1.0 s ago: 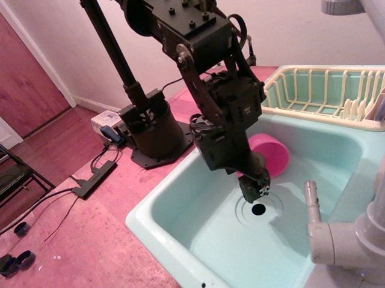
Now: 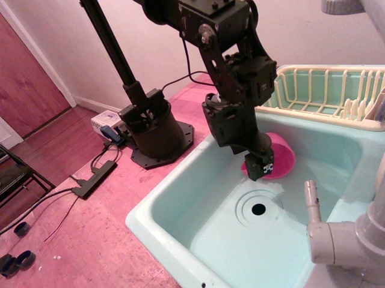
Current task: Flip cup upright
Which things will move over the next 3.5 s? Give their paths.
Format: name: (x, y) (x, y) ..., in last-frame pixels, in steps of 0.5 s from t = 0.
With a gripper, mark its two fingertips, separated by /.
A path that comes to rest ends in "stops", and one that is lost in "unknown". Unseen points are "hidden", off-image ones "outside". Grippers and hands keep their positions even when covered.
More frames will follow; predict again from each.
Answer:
pink plastic cup: (271, 156) (281, 158) (301, 163) (301, 163) (306, 161) (308, 183) (283, 221) (279, 221)
black robot gripper: (251, 178)/(255, 180) (257, 194)/(261, 196) (274, 175)/(277, 178) (280, 170)/(284, 172) (294, 172)/(298, 174) (295, 190)/(300, 193) (269, 226)/(274, 229) (265, 220)/(272, 222)

